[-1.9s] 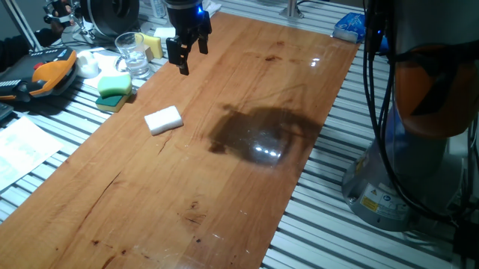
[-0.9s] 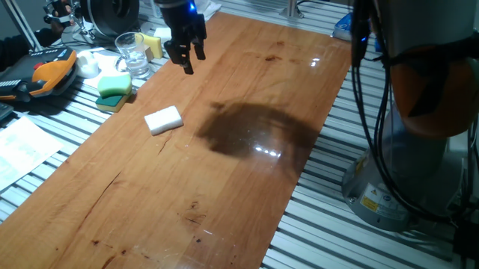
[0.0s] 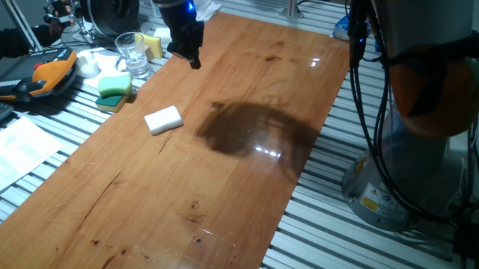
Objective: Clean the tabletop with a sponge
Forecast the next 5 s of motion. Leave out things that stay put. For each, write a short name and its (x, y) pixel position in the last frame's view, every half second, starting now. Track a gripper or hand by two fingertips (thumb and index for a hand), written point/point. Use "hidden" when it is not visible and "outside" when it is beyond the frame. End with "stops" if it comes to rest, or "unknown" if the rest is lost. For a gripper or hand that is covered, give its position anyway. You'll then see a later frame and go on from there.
operator's hand: (63, 21)/(70, 9) (63, 21)/(70, 9) (57, 15)/(64, 7) (46, 6)/(53, 2) (39, 5)/(47, 1) (33, 8)/(39, 3) (29, 14)/(35, 7) (32, 17)/(39, 10) (35, 21)/(43, 14) (33, 18)/(40, 11) (30, 11)/(36, 4)
gripper: (196, 67)/(196, 66) (196, 66)/(196, 66) (196, 67)/(196, 67) (196, 67)/(196, 67) (196, 66)/(196, 66) (195, 66)/(195, 66) (178, 77)/(181, 74) (158, 89)/(170, 81) (157, 101)/(171, 92) (159, 105)/(172, 96) (159, 105)/(172, 97)

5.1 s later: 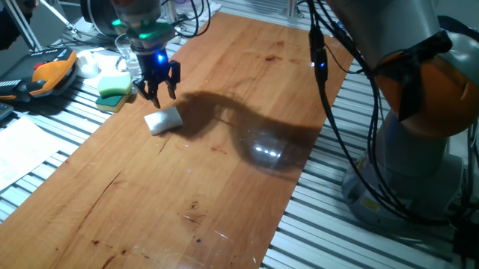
white sponge: (163, 120) (163, 120) (163, 121) (163, 121) (162, 121) (164, 128) (168, 133) (173, 137) (180, 140) (183, 138) (182, 134)
operator's hand: (29, 10)/(35, 3) (31, 13)/(38, 6) (32, 14)/(39, 7) (32, 16)/(39, 9) (32, 17)/(39, 10) (35, 21)/(43, 13) (37, 23)/(45, 15) stops
gripper: (158, 106)/(171, 98) (154, 115)/(168, 108) (154, 121)/(168, 114) (156, 123)/(167, 117) (160, 123)/(163, 121) (164, 131)/(166, 130) (168, 137)/(171, 135) (172, 142)/(178, 139) (177, 143)/(185, 138) (174, 140)/(187, 131) (172, 135)/(185, 126)

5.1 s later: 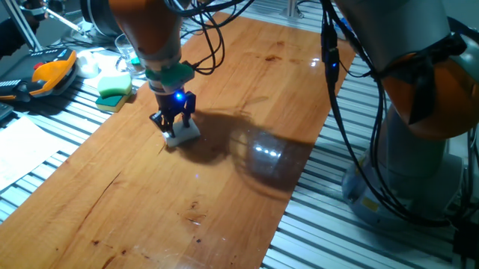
white sponge: (181, 133) (178, 127) (181, 132) (186, 138) (189, 141) (193, 144) (193, 144) (194, 144) (195, 145) (197, 147) (200, 149)
gripper: (172, 134)/(185, 126) (167, 126)/(180, 118) (171, 135)/(185, 127) (175, 140)/(189, 132) (178, 144)/(192, 136) (183, 147)/(196, 137) (184, 146)/(197, 136) (184, 146)/(197, 136) (183, 146)/(196, 136) (184, 147)/(197, 138) (190, 150)/(203, 140)

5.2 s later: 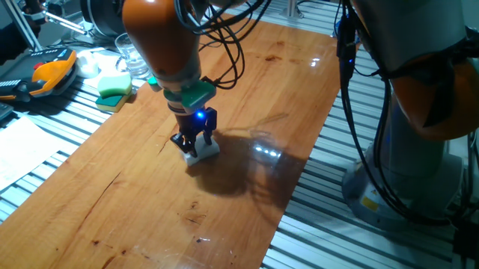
white sponge: (201, 150) (203, 148) (204, 141) (200, 138) (195, 135) (193, 135) (192, 136) (191, 136) (189, 137) (186, 137) (184, 137)
operator's hand: (42, 27)/(49, 19) (42, 26)/(49, 19) (41, 22)/(49, 14) (39, 20)/(47, 12) (37, 18)/(44, 10) stops
gripper: (193, 152)/(206, 142) (197, 152)/(210, 141) (200, 144)/(212, 134) (193, 136)/(204, 127) (185, 136)/(197, 127) (179, 136)/(191, 127) (181, 131)/(193, 121) (188, 137)/(199, 126) (189, 140)/(198, 132) (185, 140)/(192, 134) (181, 139)/(189, 133)

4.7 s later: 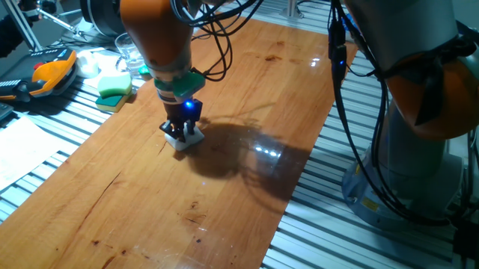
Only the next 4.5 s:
white sponge: (185, 137) (183, 137) (183, 137) (183, 133) (183, 123) stops
operator's hand: (34, 18)/(42, 10) (34, 18)/(42, 10) (34, 17)/(41, 10) (32, 15)/(39, 7) (29, 11)/(36, 4) (29, 10)/(36, 4) stops
gripper: (182, 139)/(190, 133) (181, 139)/(189, 133) (183, 138)/(188, 133) (184, 134)/(186, 132) (184, 124)/(186, 122) (183, 120)/(187, 116) (178, 124)/(187, 113) (182, 127)/(190, 119) (192, 120)/(192, 120) (194, 121)/(194, 121)

